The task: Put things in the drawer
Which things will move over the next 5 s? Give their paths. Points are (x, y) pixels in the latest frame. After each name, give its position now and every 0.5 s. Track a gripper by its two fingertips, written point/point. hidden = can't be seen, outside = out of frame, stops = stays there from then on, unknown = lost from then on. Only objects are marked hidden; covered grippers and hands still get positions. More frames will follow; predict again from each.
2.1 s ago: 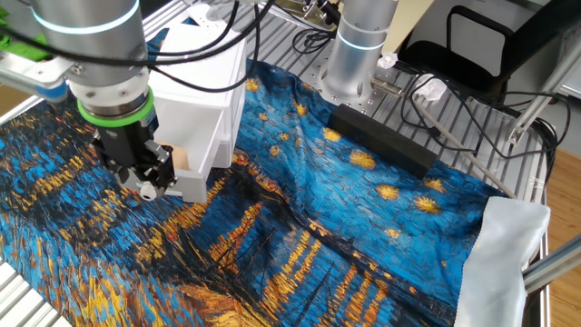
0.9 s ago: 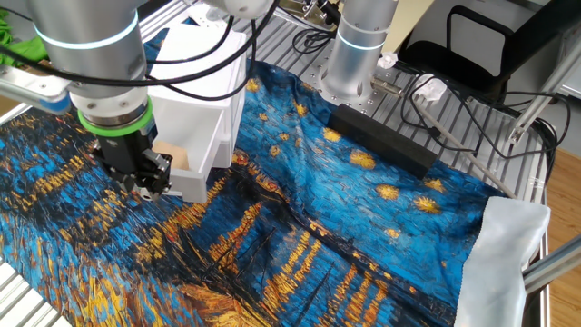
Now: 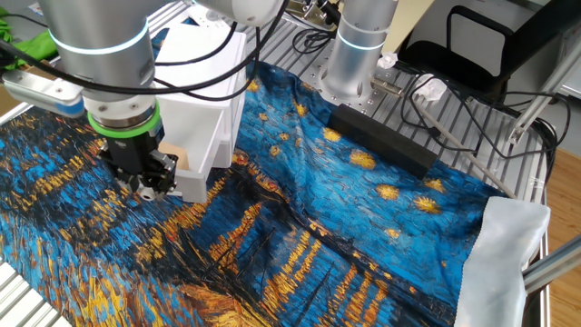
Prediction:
white plastic drawer with white knob: (174, 148) (174, 148) (174, 148) (174, 148) (175, 147) (178, 142) (180, 136) (182, 134) (186, 129) (187, 126) (188, 122)
tan block: (169, 158) (169, 158) (169, 158) (169, 158) (169, 157) (172, 151) (176, 145) (178, 143) (182, 139) (182, 136) (184, 132)
gripper: (158, 197)/(137, 191) (158, 197)/(138, 191) (158, 198)/(138, 192) (155, 198)/(142, 194) (155, 193)/(142, 189) (158, 188)/(146, 184) (163, 181)/(151, 178) (166, 177)/(154, 174) (170, 173)/(158, 170) (170, 169)/(159, 166) (173, 163)/(162, 160)

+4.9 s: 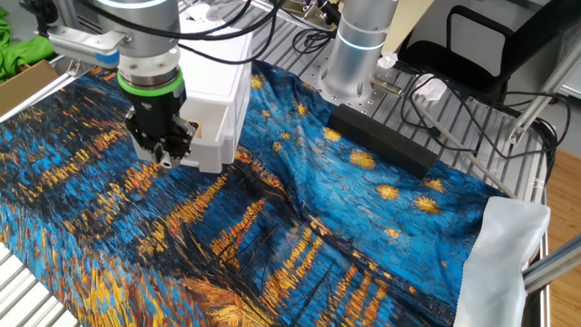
tan block: (183, 133) (185, 130) (186, 127) (186, 126) stops
gripper: (173, 163)/(162, 160) (174, 161)/(163, 158) (174, 158)/(163, 155) (175, 155)/(163, 152) (177, 153)/(166, 150) stops

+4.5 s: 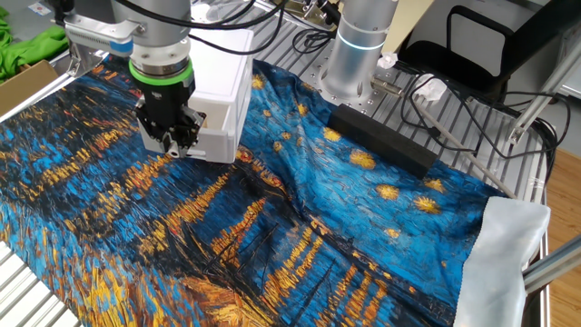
white plastic drawer with white knob: (193, 113) (194, 113) (195, 113) (195, 114) (195, 114) (195, 114) (195, 114) (196, 112) (198, 110) (200, 107) (202, 102)
tan block: (189, 123) (190, 123) (190, 123) (191, 123) (192, 123) (192, 123) (192, 123) (193, 122) (195, 120) (197, 117) (198, 113)
gripper: (180, 153)/(169, 150) (180, 153)/(169, 150) (180, 154)/(169, 150) (180, 153)/(169, 150) (180, 154)/(169, 150) (180, 154)/(169, 150) (180, 153)/(169, 149) (180, 152)/(169, 148) (185, 148)/(174, 145) (185, 146)/(174, 143) (188, 141)/(177, 138)

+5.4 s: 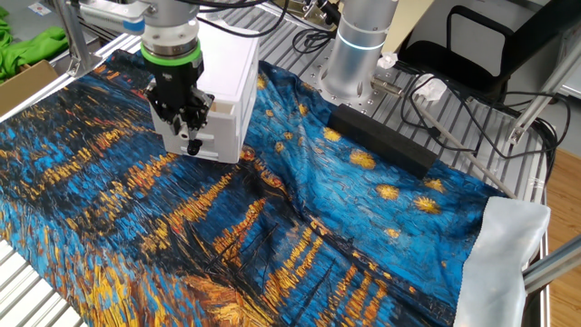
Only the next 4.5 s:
white plastic drawer with white knob: (203, 98) (205, 93) (206, 90) stops
gripper: (190, 135)/(179, 132) (192, 130)/(181, 127) (194, 126)/(183, 123) (194, 123)/(184, 120) (195, 122)/(184, 119) (195, 122)/(184, 119) (195, 123)/(183, 119) (199, 128)/(178, 121) (212, 138)/(178, 123) (213, 154)/(195, 145)

